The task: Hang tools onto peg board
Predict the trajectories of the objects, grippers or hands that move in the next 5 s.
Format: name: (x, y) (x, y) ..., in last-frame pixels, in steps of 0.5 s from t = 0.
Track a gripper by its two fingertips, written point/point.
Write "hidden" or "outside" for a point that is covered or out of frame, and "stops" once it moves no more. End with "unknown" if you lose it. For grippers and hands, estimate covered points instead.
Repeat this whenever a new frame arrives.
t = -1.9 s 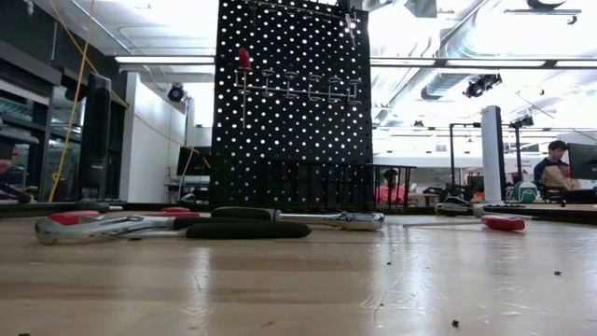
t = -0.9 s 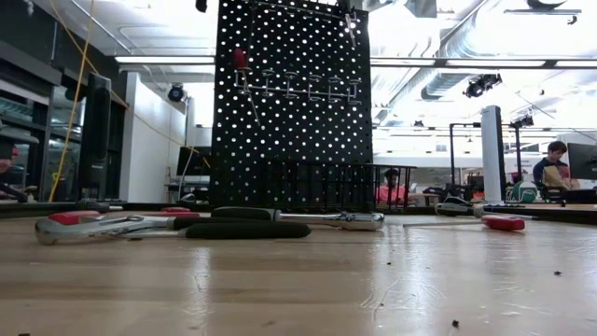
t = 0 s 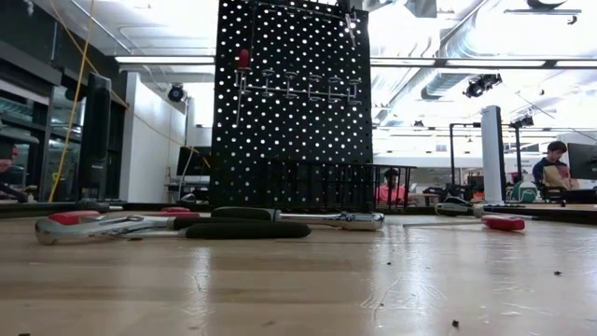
black pegboard: (291, 105) (291, 105) (291, 105) (291, 105) (291, 105) (291, 105) (304, 106) (320, 107) (297, 106) (285, 105) (284, 105)
small red screwdriver: (242, 83) (243, 83) (243, 83) (243, 83) (243, 83) (243, 83) (260, 85) (282, 86) (254, 83) (239, 82) (238, 82)
robot's left gripper: outside outside outside (268, 6)/outside (193, 23)/outside (179, 47)/(182, 11) (195, 49)/(200, 20) (191, 65)/(199, 40) (201, 72)/(207, 49) (205, 67)/(210, 44) (200, 70)/(205, 47)
robot's right gripper: outside outside outside outside (433, 81)/(447, 98) (442, 156)/(465, 158) (448, 190)/(470, 191) (437, 184)/(451, 188) (425, 178)/(437, 185) (467, 179)/(471, 187) (458, 154)/(462, 163)

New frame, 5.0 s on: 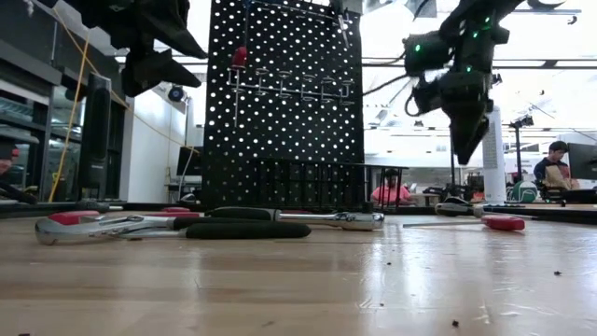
black-handled screwdriver: (482, 212) (482, 212) (482, 212) (482, 212) (482, 212) (486, 212) (495, 213) (505, 214) (502, 210) (481, 166) (455, 9)
robot's left gripper: (200, 70)/(205, 47) (189, 72)/(192, 47) (189, 71)/(188, 47) (209, 68)/(216, 47) (220, 58)/(230, 36) (225, 49)/(233, 23) (236, 25)/outside (243, 12)/outside (244, 14)/outside outside outside
robot's right gripper: (458, 154)/(462, 163) (464, 129)/(468, 142) (486, 167)/(503, 163) (456, 189)/(472, 186) (447, 196)/(460, 195) (442, 211)/(456, 210) (443, 187)/(456, 185) (463, 204)/(476, 203) (459, 218)/(471, 216) (438, 175)/(445, 176) outside

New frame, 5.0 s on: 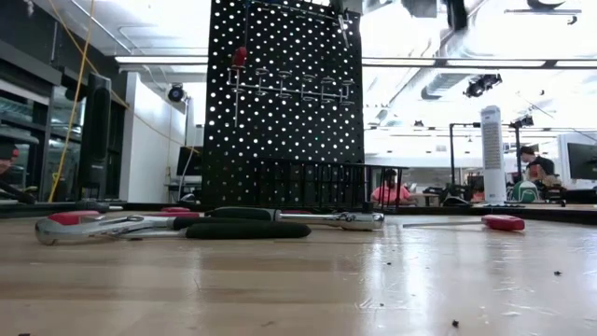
black-handled screwdriver: (455, 9) hidden hidden hidden hidden hidden hidden hidden hidden hidden (337, 6)

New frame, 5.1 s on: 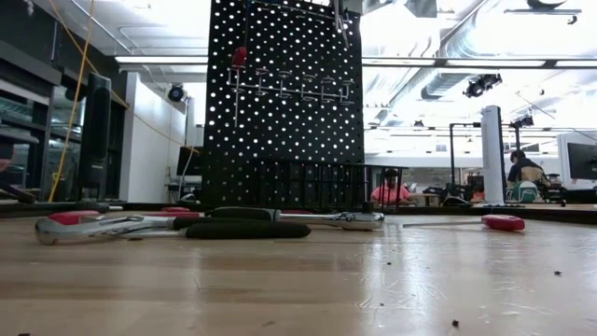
black-handled screwdriver: (337, 6) (334, 8) (334, 10) (335, 13) (332, 18) (334, 22) stops
robot's left gripper: outside outside outside outside outside outside outside outside (219, 33)/outside (249, 141)/(243, 118) (279, 137)/(277, 128)

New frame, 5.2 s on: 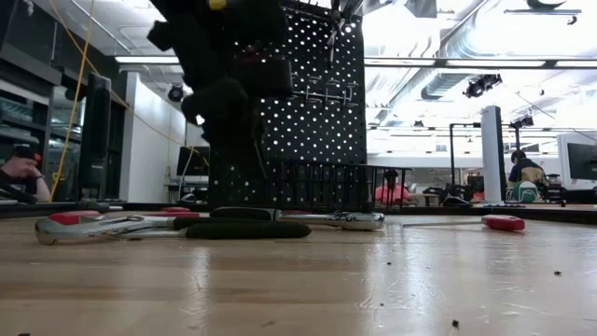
black-handled ratchet wrench: (298, 218) (284, 217) (270, 215) (258, 214) (253, 217) (251, 220) (253, 221) (279, 160) (268, 212) (264, 219) (264, 219)
red-handled screwdriver: (191, 216) (181, 194) (170, 172) (159, 160) (145, 191) (133, 216) stops
robot's left gripper: (268, 171)/(265, 170) (244, 215)/(240, 218) (256, 124)/(254, 120) (259, 75)/(259, 75) (244, 150)/(237, 147) (229, 204)/(213, 205) (200, 230)/(194, 231) (258, 111)/(256, 105) (293, 85)/(293, 84) (249, 175)/(240, 174) (209, 239)/(197, 242)
robot's right gripper: outside outside outside/(454, 10) outside/(435, 18) outside/(429, 23) outside/(431, 24) outside/(432, 24) outside/(435, 11) outside/(434, 14) stops

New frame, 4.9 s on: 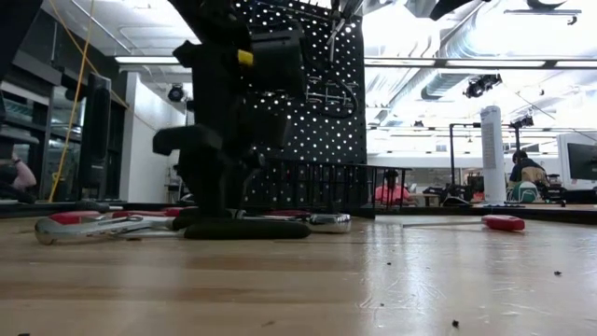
black-handled ratchet wrench: (264, 219) (267, 215) (283, 192) (309, 163) (333, 133) (342, 120) (348, 107) (351, 104) (343, 141) (336, 177) (331, 199)
robot's left gripper: (220, 228)/(205, 231) (211, 236)/(205, 237) (253, 172)/(251, 170) (275, 154)/(274, 151) (306, 123)/(306, 120) (310, 118)/(310, 114) (288, 91)/(292, 73) (237, 39)/(247, 4) (225, 30)/outside (226, 30)/outside (212, 51)/(225, 26)
robot's right gripper: outside/(432, 18) outside/(433, 19) outside/(429, 15) outside/(387, 36) (359, 102)/(349, 118) (347, 134)/(347, 135) (360, 96)/(359, 97) (353, 115)/(352, 114) (347, 147)/(346, 146) (349, 149)/(341, 139) (365, 112)/(359, 109)

